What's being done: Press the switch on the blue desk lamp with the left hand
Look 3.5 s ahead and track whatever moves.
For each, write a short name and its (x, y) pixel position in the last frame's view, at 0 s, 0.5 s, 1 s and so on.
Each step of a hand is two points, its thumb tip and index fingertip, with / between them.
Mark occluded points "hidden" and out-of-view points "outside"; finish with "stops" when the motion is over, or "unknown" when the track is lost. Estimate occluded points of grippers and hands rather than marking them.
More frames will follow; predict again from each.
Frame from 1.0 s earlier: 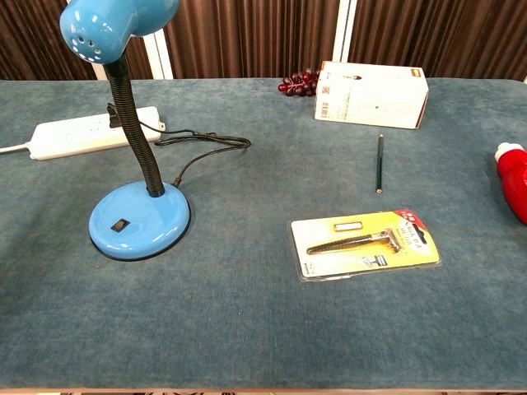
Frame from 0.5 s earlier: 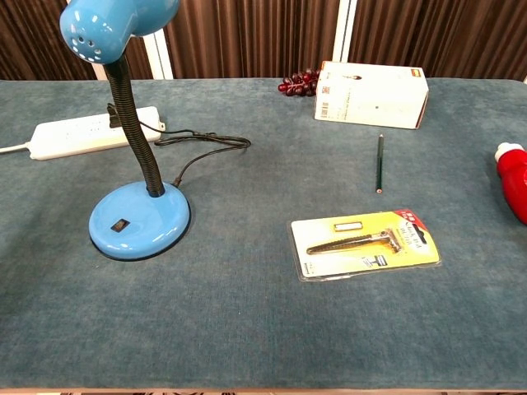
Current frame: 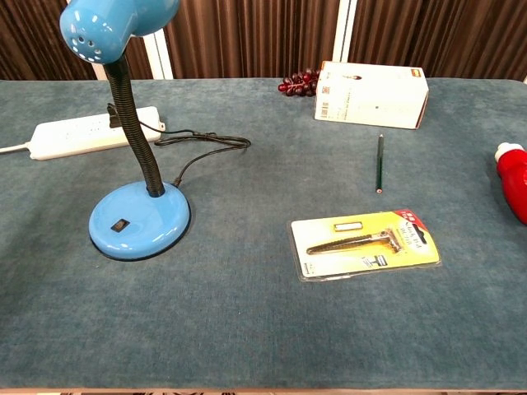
left robot hand: outside outside (2, 202)/(52, 164) (50, 243)/(100, 203) (68, 249)/(118, 207) (72, 254)/(121, 214) (75, 260)/(125, 220) (76, 261)/(127, 223)

